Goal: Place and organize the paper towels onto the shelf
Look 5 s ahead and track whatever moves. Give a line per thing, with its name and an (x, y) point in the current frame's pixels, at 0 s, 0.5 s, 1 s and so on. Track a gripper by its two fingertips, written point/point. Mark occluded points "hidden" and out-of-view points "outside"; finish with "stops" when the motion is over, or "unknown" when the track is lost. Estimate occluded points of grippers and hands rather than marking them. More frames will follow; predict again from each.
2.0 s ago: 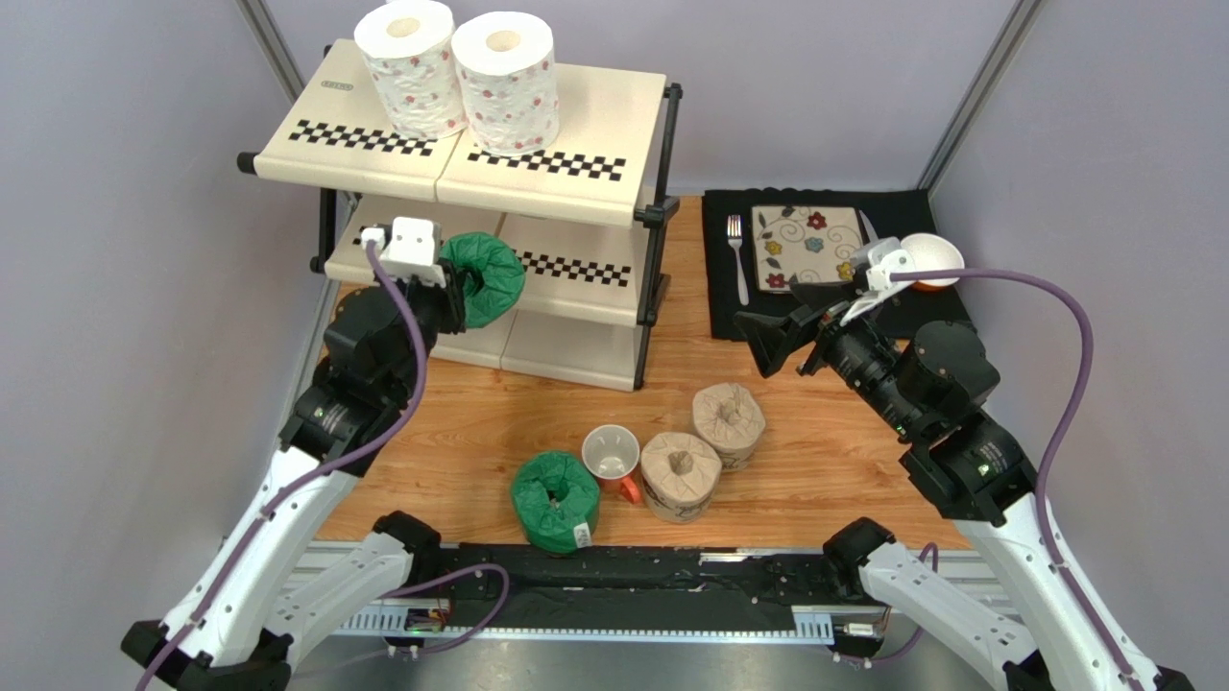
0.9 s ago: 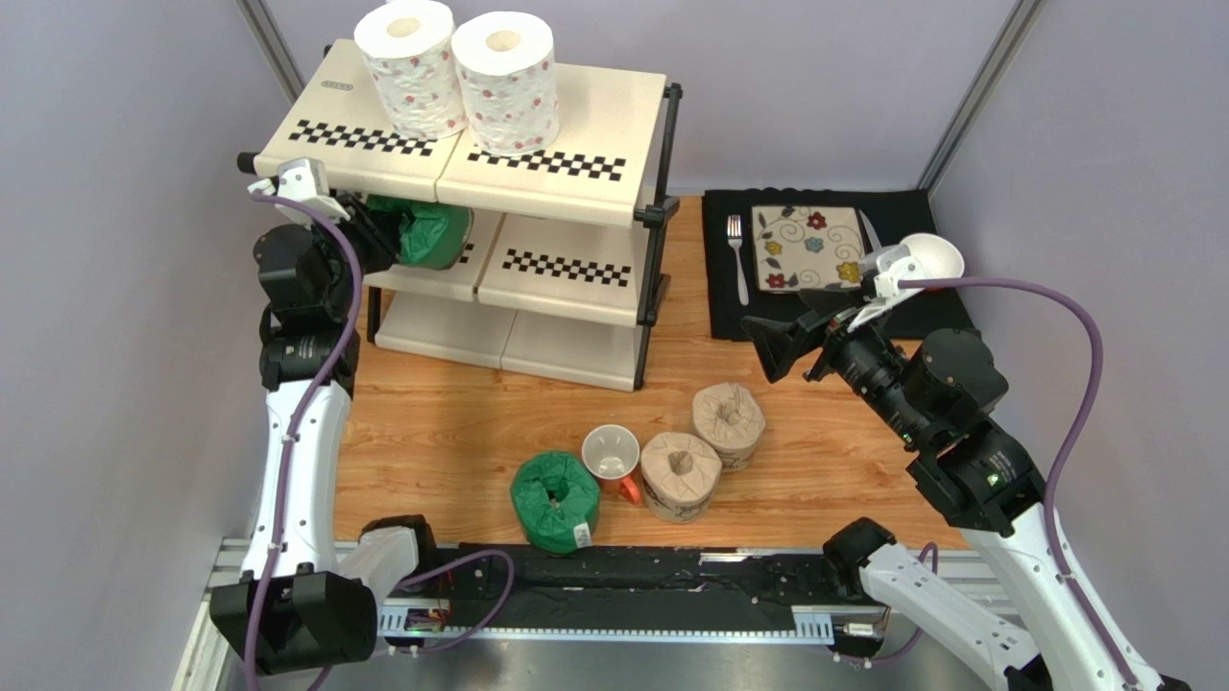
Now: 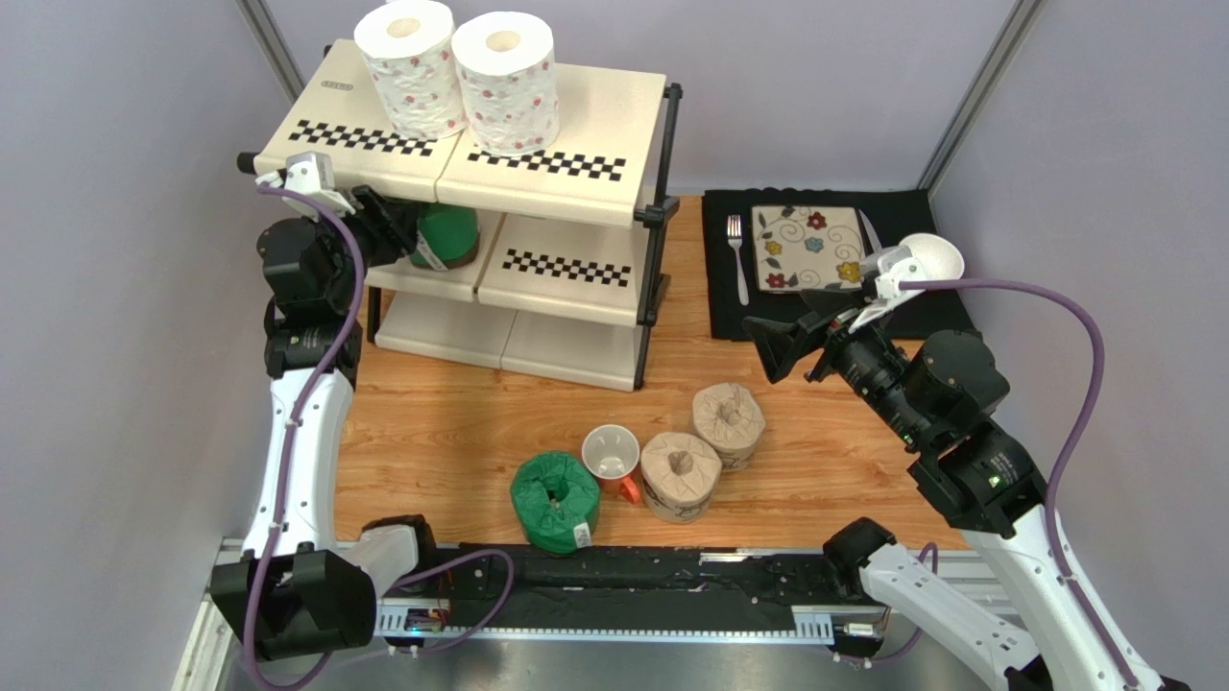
robot's left gripper: (386, 209)/(415, 203) (363, 216)/(416, 206) (437, 334)/(479, 331) (485, 409)/(520, 413) (488, 435)/(523, 435) (483, 412)/(523, 413) (520, 397)/(569, 417) (513, 419)/(560, 441) (513, 447)/(557, 472) (516, 460)/(554, 482) (538, 469)/(548, 475)
robot's right gripper: (747, 317)/(801, 291) (749, 321)/(804, 294) (739, 322)/(792, 296) (729, 326)/(780, 302) (725, 330)/(775, 306) stops

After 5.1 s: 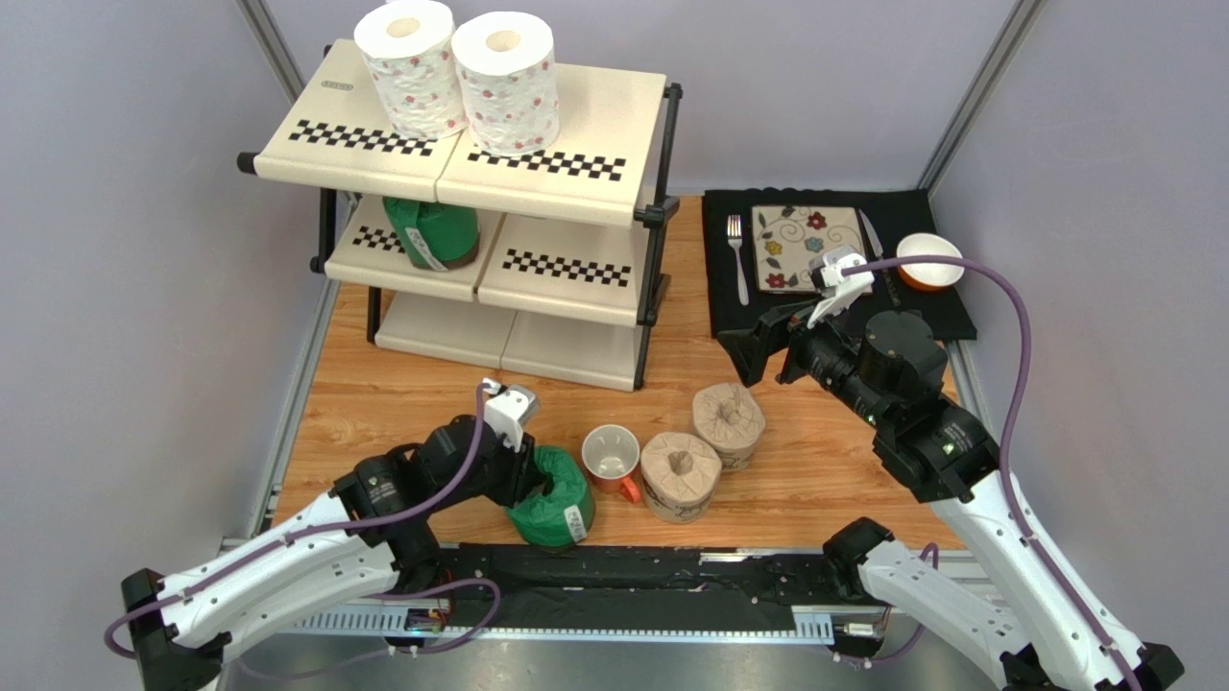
green wrapped paper roll: (549, 497) (528, 393) (530, 303) (510, 259) (514, 244) (518, 238) (521, 234) (526, 232) stops
robot's left gripper: (533, 468)/(543, 475) (499, 368)/(514, 374) (496, 280)/(513, 286) (478, 238)/(494, 242) (479, 220)/(495, 223) (485, 224)/(500, 227) (468, 216)/(513, 225) (467, 215)/(513, 224) (452, 210)/(501, 219) (393, 258)/(440, 254) (379, 266)/(415, 257)
robot's right gripper: (721, 333)/(771, 310) (724, 333)/(774, 310) (728, 332)/(779, 310) (735, 336)/(788, 314) stops

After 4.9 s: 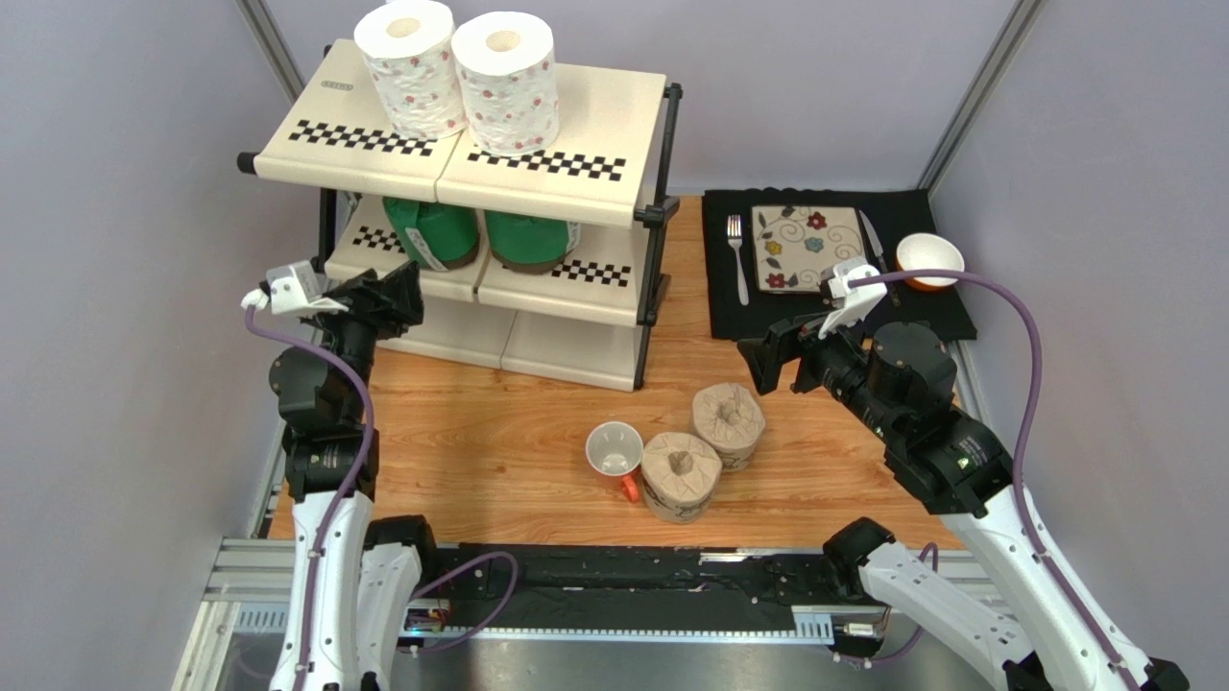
robot's left gripper: (373, 270)/(413, 260) (379, 255)/(409, 243) (366, 236)/(392, 221) (369, 211)/(390, 197) (380, 205)/(396, 192) (402, 201)/(418, 190) (356, 204)/(381, 189) (379, 264)/(416, 254) (488, 361)/(524, 367) (576, 407)/(616, 436) (640, 382)/(674, 426)
robot's right gripper: (741, 342)/(795, 320) (740, 342)/(794, 320) (742, 343)/(795, 320) (742, 343)/(796, 320) (743, 342)/(796, 320) (743, 342)/(797, 319) (744, 342)/(798, 320) (756, 337)/(812, 319) (772, 328)/(831, 316) (783, 332)/(843, 323) (783, 333)/(844, 323)

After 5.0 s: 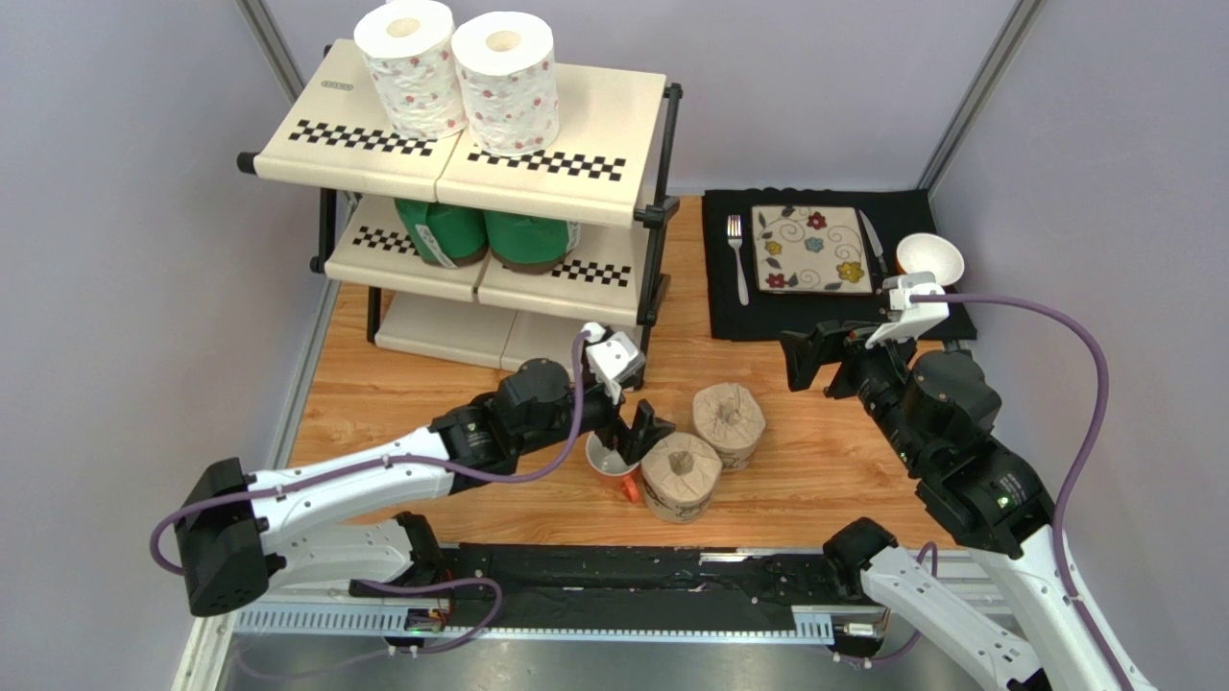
brown wrapped paper roll: (680, 476) (680, 476) (680, 476) (680, 476) (680, 476) (679, 477) (676, 478) (665, 451) (564, 399) (488, 371) (470, 362)
robot's left gripper: (640, 382)/(674, 426) (658, 422)/(678, 472) (662, 422)/(681, 471) (669, 426)/(685, 463) (676, 436)/(686, 462) (681, 444)/(686, 460) (677, 447)/(681, 461) (667, 417)/(672, 433) (529, 377)/(544, 384) (451, 359)/(469, 358) (438, 357)/(454, 354)

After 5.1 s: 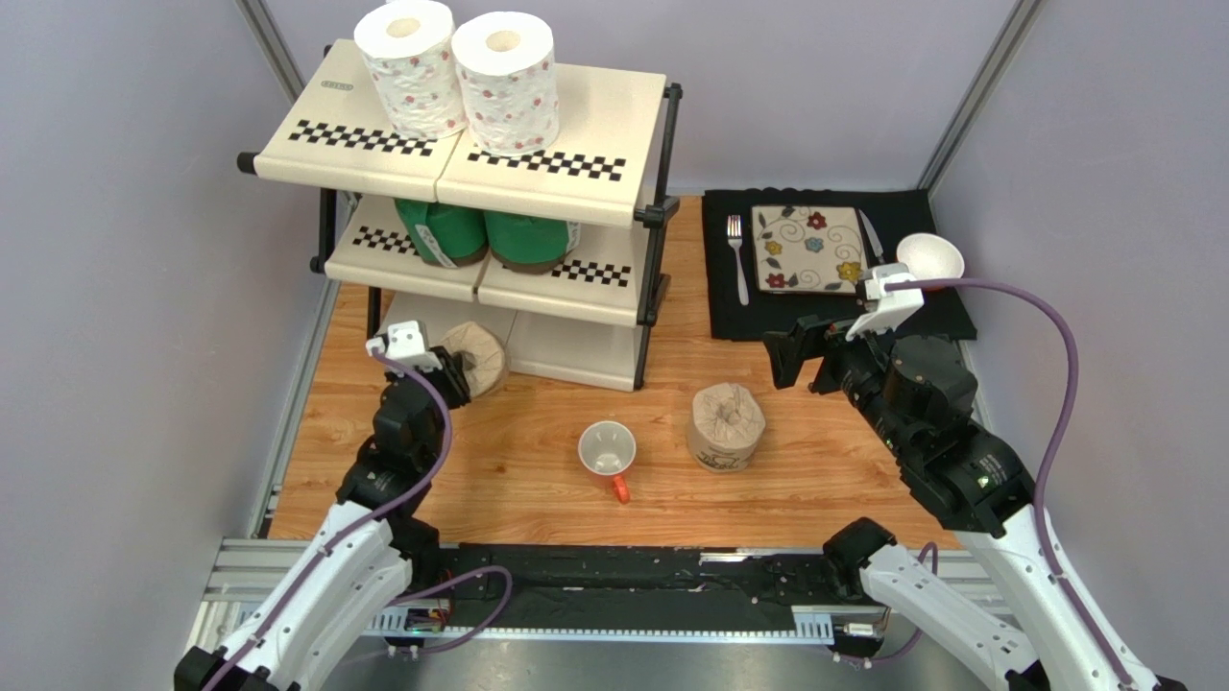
brown wrapped paper roll: (468, 361) (467, 338) (467, 321) (467, 317) (475, 315) (503, 321) (519, 322) (530, 318) (538, 313) (545, 307) (545, 307)
robot's left gripper: (440, 357)/(455, 354) (435, 333)/(450, 329) (436, 315)/(450, 311) (438, 310)/(451, 306) (440, 312)/(453, 307) (470, 313)/(482, 310) (483, 315)/(496, 312) (493, 305)/(505, 303) (482, 307)/(517, 300) (471, 309)/(510, 304) (567, 367)/(608, 389)

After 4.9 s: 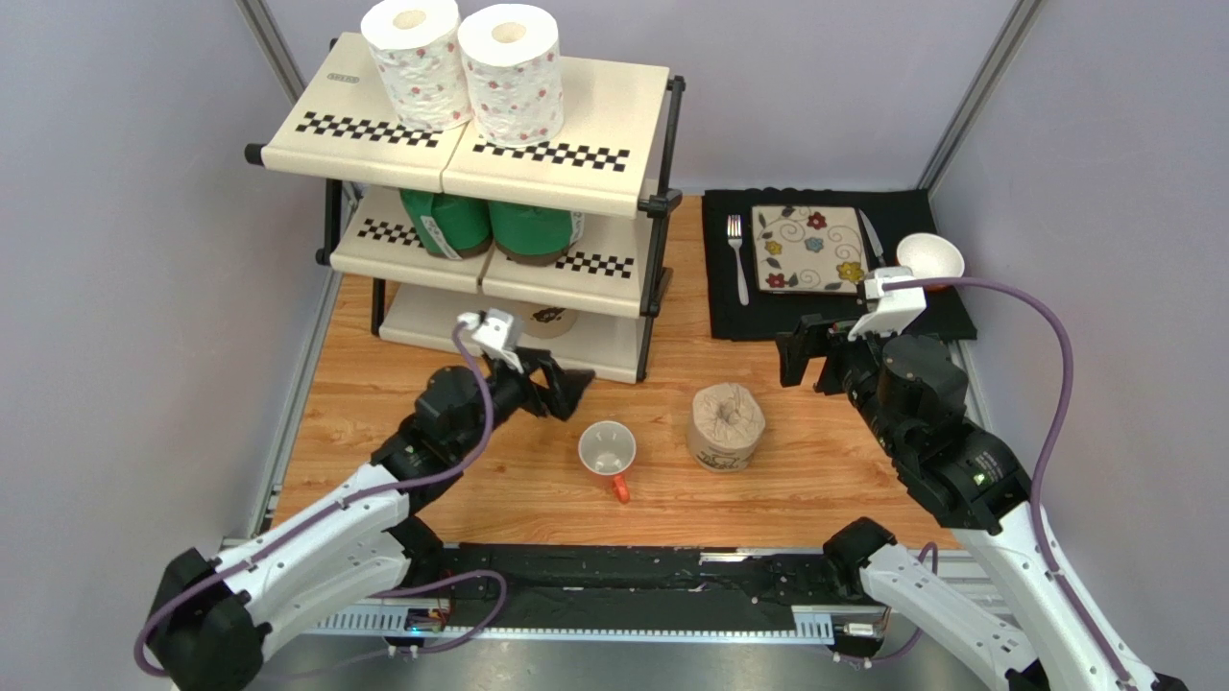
brown wrapped paper roll: (726, 426) (726, 426) (726, 426) (726, 426) (725, 426) (731, 424) (721, 432) (704, 407) (584, 367) (482, 398) (463, 392)
robot's left gripper: (549, 352)/(591, 369) (643, 389)/(681, 421) (692, 383)/(728, 417) (709, 376)/(743, 408) (701, 389)/(728, 415) (723, 392)/(738, 408) (712, 406)/(724, 420) (691, 365)/(704, 380) (529, 347)/(547, 356) (446, 391)/(467, 392) (431, 384)/(450, 381)
robot's right gripper: (780, 335)/(840, 328) (791, 335)/(853, 331) (795, 335)/(857, 332) (795, 335)/(858, 331) (796, 335)/(858, 331) (798, 335)/(861, 332) (799, 335)/(862, 332) (810, 332)/(873, 332) (803, 331)/(866, 330) (793, 330)/(855, 328) (791, 330)/(853, 328)

